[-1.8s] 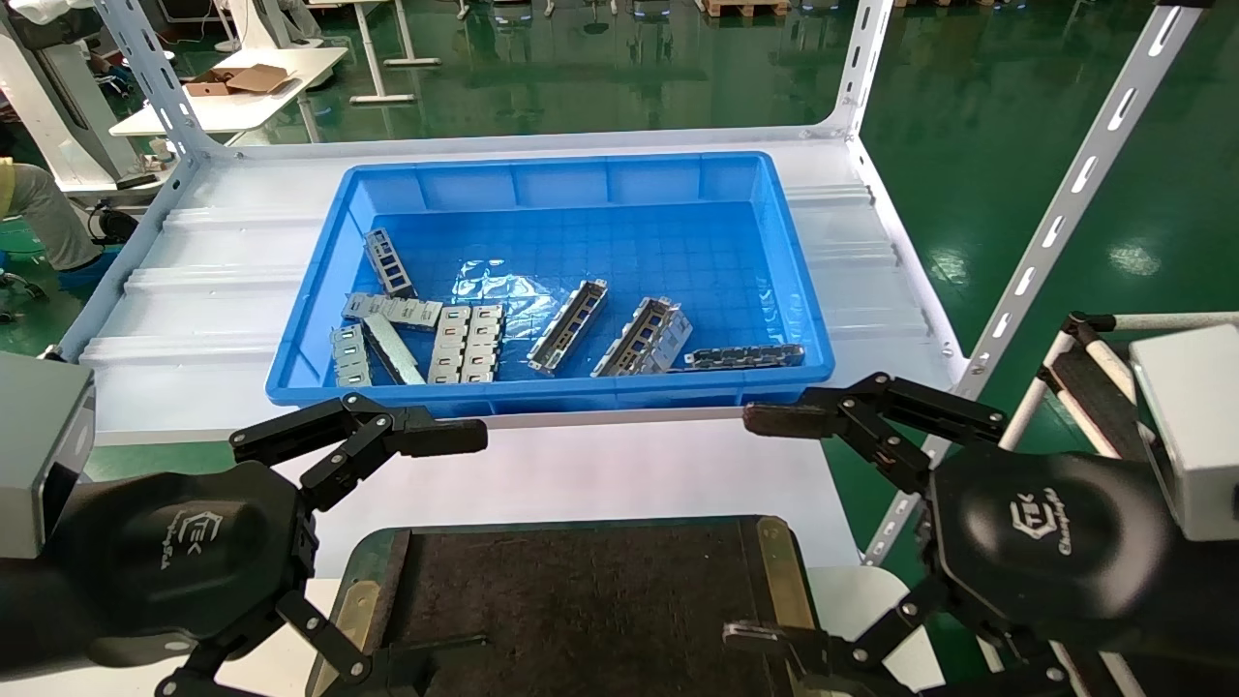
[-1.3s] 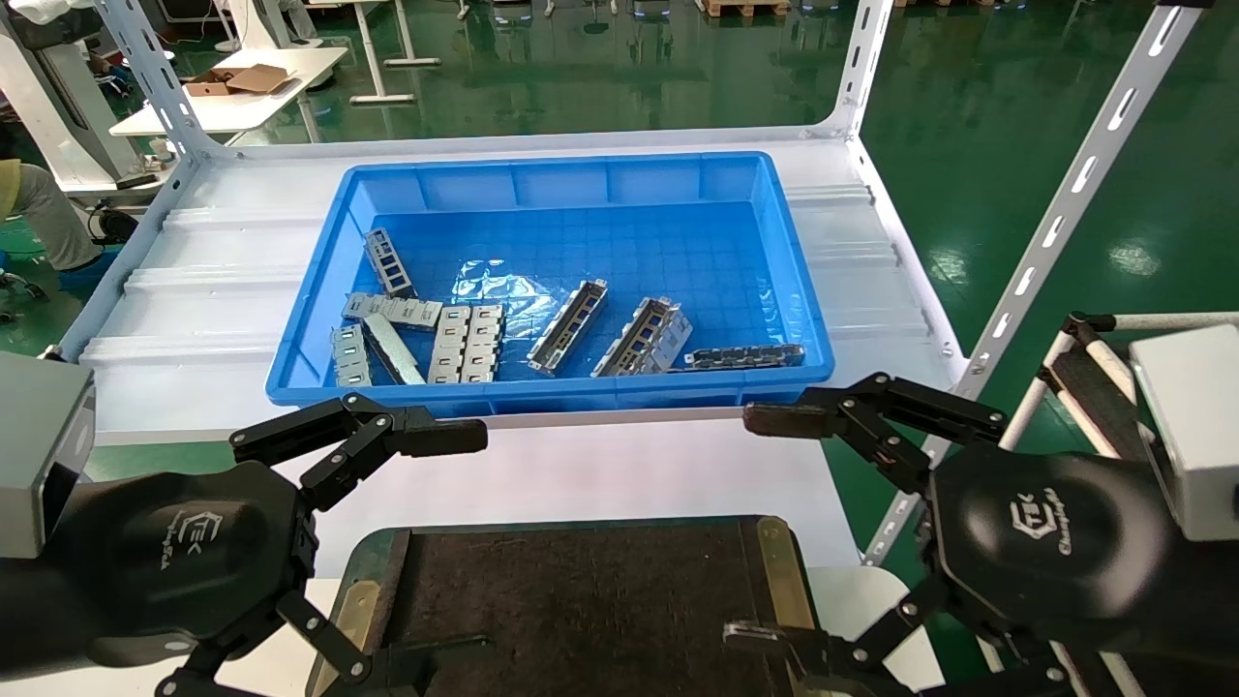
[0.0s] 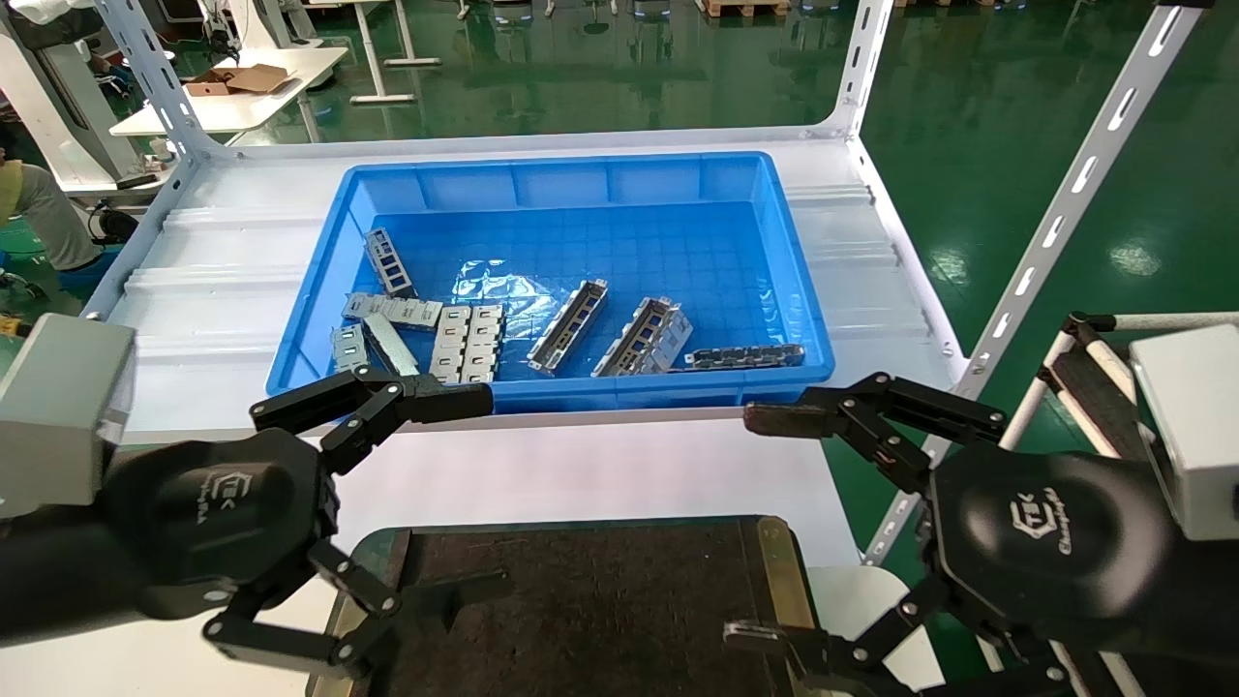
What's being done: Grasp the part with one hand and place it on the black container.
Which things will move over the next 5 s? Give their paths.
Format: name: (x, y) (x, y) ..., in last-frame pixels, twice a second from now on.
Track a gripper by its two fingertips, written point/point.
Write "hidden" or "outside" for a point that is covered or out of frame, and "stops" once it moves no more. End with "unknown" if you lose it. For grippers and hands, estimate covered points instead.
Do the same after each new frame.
slotted metal part: (567, 325) (567, 325) (567, 325) (567, 325) (567, 325) (567, 325) (560, 320) (552, 315) (562, 278) (596, 260) (621, 388)
robot's left gripper: (498, 550)/(482, 409) (549, 438)/(513, 339) (580, 324)/(532, 261) (597, 286)/(546, 237) (590, 300)/(539, 257) (583, 308)/(533, 269) (577, 315)/(537, 285) (567, 309)/(547, 295) (573, 269)/(559, 260) (609, 235)/(597, 222) (645, 393)/(636, 375)
robot's right gripper: (807, 616)/(809, 447) (807, 616)/(809, 447) (807, 616)/(809, 447) (807, 616)/(809, 447) (807, 616)/(809, 447) (805, 613)/(807, 449) (790, 588)/(793, 463) (776, 549)/(778, 493) (773, 526)/(774, 513) stops

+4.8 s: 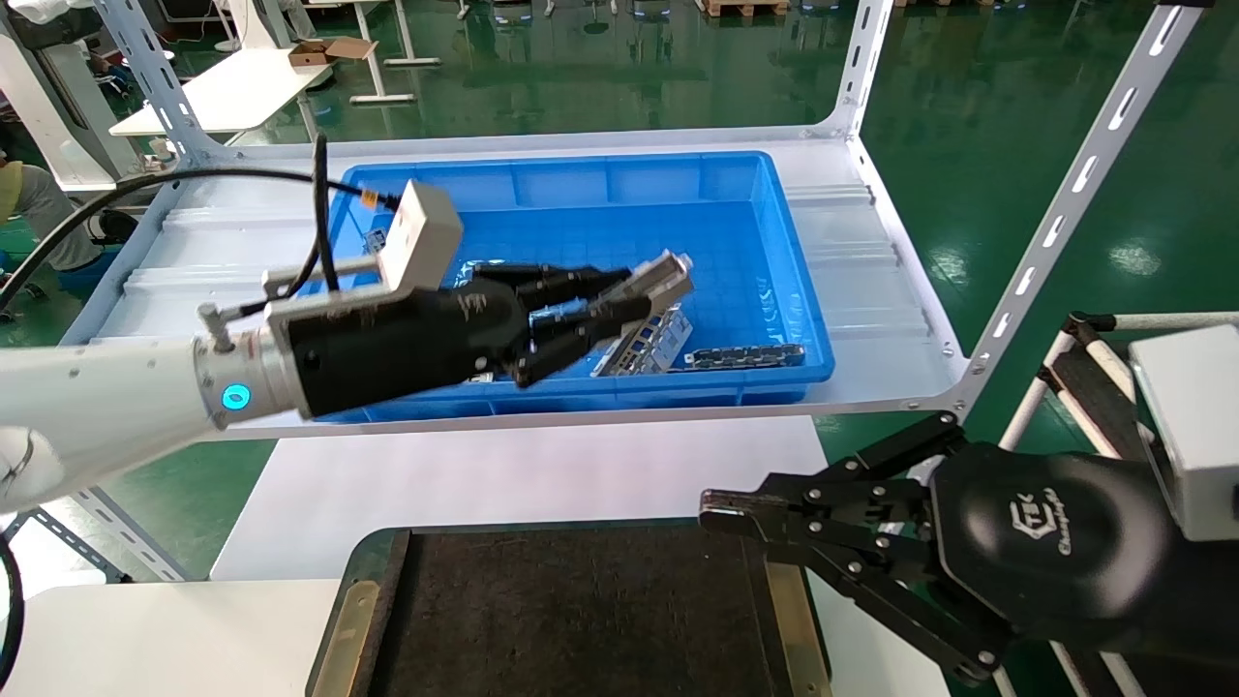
slotted metal part: (619, 314) (623, 499) (625, 602) (625, 583) (623, 550) (619, 559) (614, 567) (613, 575) stops
robot's left gripper: (632, 309)/(622, 293) (652, 525)/(641, 507) (638, 596)/(625, 583) (638, 567)/(624, 561) (629, 538)/(614, 537) (617, 543)/(603, 543) (616, 547)/(602, 548) (613, 552)/(599, 553) (608, 565)/(594, 566) (610, 562)/(592, 564) (631, 534)/(595, 535)
robot's right gripper: (773, 523)/(773, 515) (773, 523)/(773, 515) (773, 523)/(773, 515) (773, 523)/(773, 515) (773, 523)/(773, 515) (773, 523)/(773, 515) (773, 523)/(773, 515) (773, 523)/(773, 515) (773, 523)/(773, 515) (773, 527)/(774, 512) (776, 552)/(779, 490)

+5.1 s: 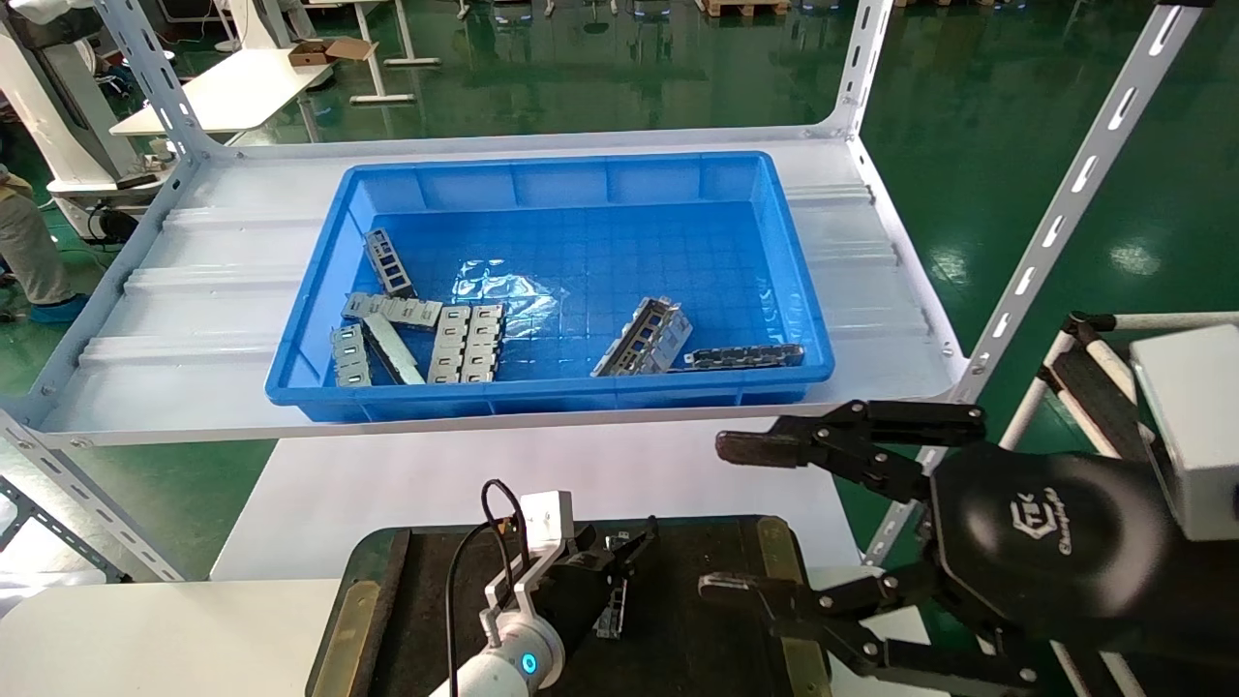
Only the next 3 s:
robot's left gripper: (636, 531)/(596, 531) (657, 551)/(600, 542) (676, 592)/(615, 571) (674, 643)/(613, 608) (643, 661)/(585, 616) outside/(604, 657) outside
robot's right gripper: (778, 559)/(781, 484) (796, 599)/(798, 457) (806, 615)/(808, 448) stops

